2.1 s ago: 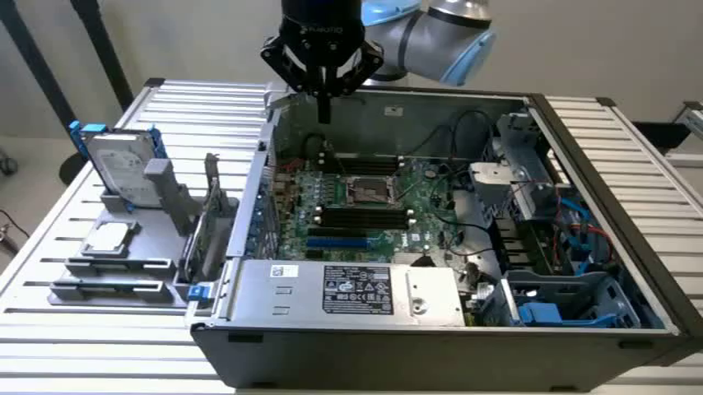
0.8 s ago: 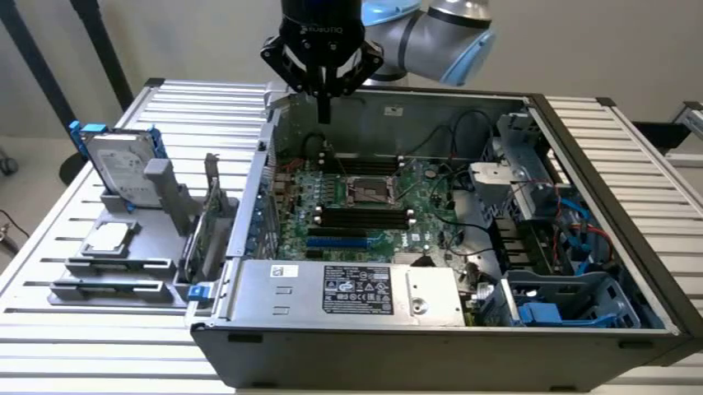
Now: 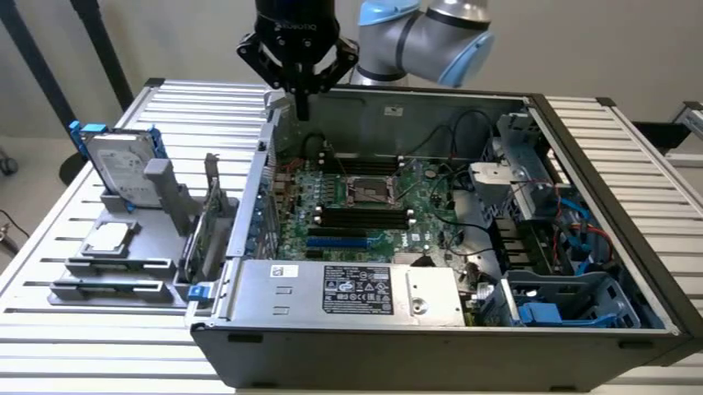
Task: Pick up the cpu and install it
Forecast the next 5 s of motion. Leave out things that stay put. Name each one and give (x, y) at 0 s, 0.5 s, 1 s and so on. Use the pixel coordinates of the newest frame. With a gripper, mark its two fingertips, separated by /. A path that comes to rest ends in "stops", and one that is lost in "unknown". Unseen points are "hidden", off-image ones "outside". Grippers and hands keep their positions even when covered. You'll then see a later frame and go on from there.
gripper: (305, 118)/(305, 118) (287, 116)/(286, 116) (268, 116)/(268, 116) (250, 117)/(250, 117) (232, 118)/(231, 118) (214, 119)/(213, 119) (195, 121)/(195, 121) (177, 123)/(176, 123) (157, 125)/(156, 125) (138, 127)/(137, 127) (119, 129)/(119, 129)

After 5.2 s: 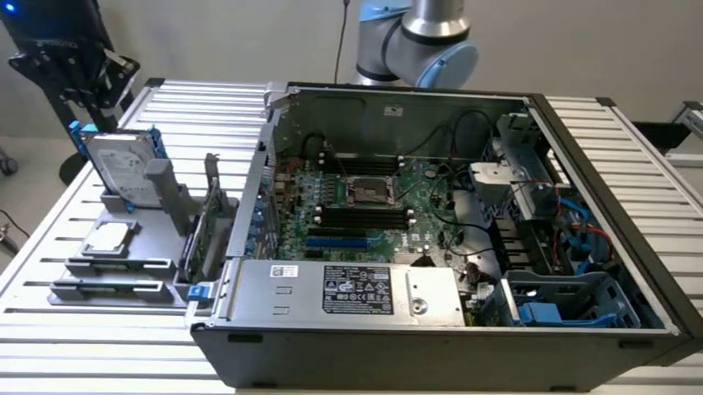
gripper: (112, 130)/(111, 130) (94, 132)/(94, 132) (78, 134)/(77, 134) (64, 136)/(64, 136) (62, 138)/(62, 138) (65, 139)/(64, 139) (67, 138)/(66, 138) (67, 138)/(66, 138) (67, 138)/(66, 138) (70, 139)/(63, 138) (78, 139)/(54, 138)

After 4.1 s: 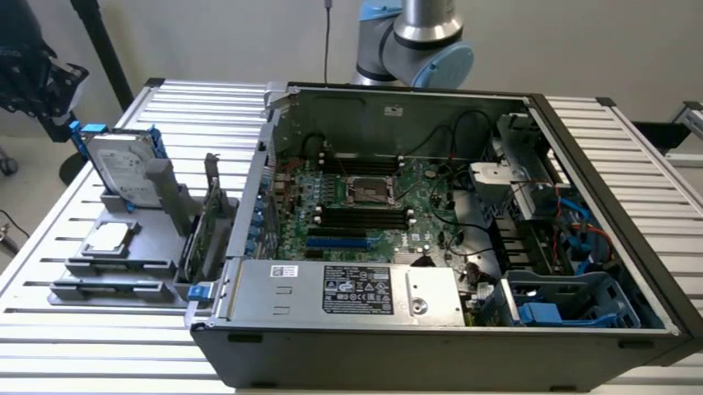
gripper: (67, 138)/(66, 138) (72, 139)/(61, 138) (79, 140)/(53, 138) (83, 145)/(47, 143) (83, 152)/(46, 150) (87, 160)/(42, 158) (86, 170)/(41, 168) (87, 181)/(41, 179) (94, 191)/(48, 190) (104, 198)/(59, 196) (107, 203)/(62, 202)

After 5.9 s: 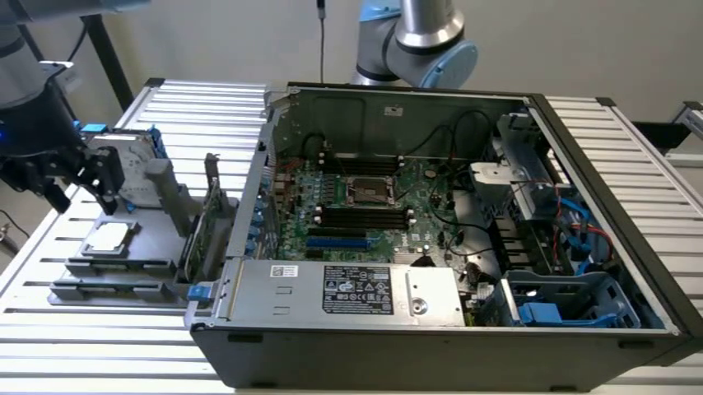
gripper: (112, 211)/(68, 210) (115, 215)/(72, 214) (118, 219)/(75, 218) (120, 221)/(78, 220) (122, 222)/(81, 221) (124, 225)/(83, 224) (126, 227)/(85, 226) (126, 229)/(86, 228) (126, 230)/(86, 229) (126, 233)/(86, 232) (127, 236)/(88, 235)

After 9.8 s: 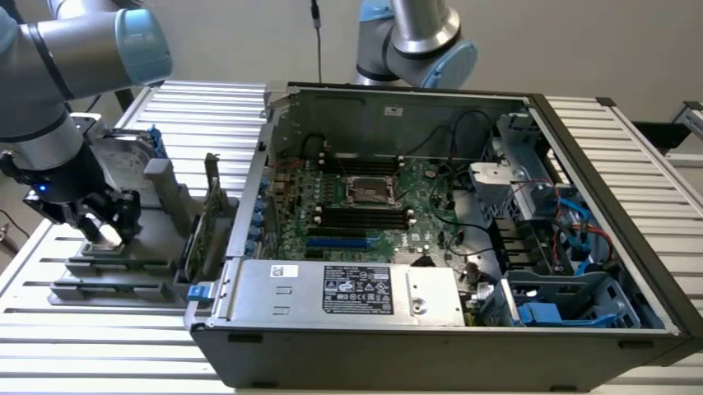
silver CPU chip: (109, 237) (107, 235) (106, 232) (101, 224) (95, 214) (89, 204) (90, 193) (97, 181) (103, 169) (109, 157) (118, 145)
gripper: (127, 240)/(96, 238) (126, 239)/(96, 238) (124, 236)/(93, 235) (118, 227)/(86, 226) (112, 217)/(79, 215) (108, 207)/(74, 205) (111, 195)/(76, 194) (117, 184)/(81, 181) (125, 171)/(88, 168) (137, 157)/(98, 155) (150, 143)/(110, 140)

